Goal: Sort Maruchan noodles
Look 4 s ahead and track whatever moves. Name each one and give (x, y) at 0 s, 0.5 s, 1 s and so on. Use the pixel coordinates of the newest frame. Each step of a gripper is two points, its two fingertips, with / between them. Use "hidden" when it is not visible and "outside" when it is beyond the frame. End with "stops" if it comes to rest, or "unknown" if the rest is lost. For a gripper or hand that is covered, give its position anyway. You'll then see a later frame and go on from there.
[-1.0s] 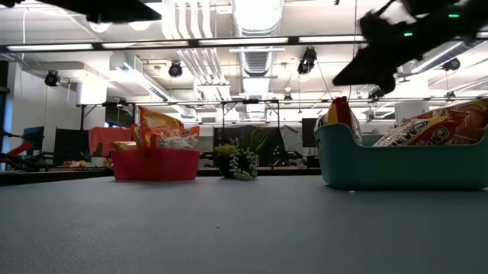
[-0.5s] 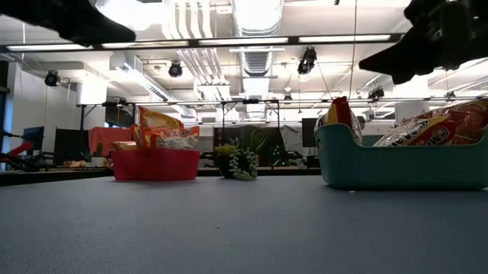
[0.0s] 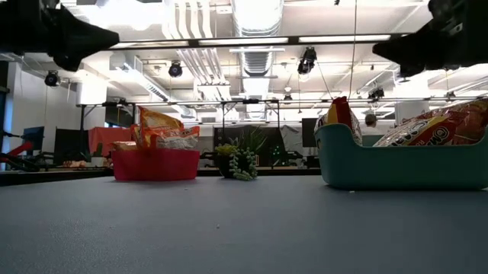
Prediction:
robot's left gripper: (120, 38)/(119, 36) (114, 45)/(113, 43) (115, 71)/(114, 70) stops
robot's right gripper: (373, 52)/(373, 52) (387, 39)/(387, 39) (386, 41)/(386, 41) (378, 61)/(378, 61) stops

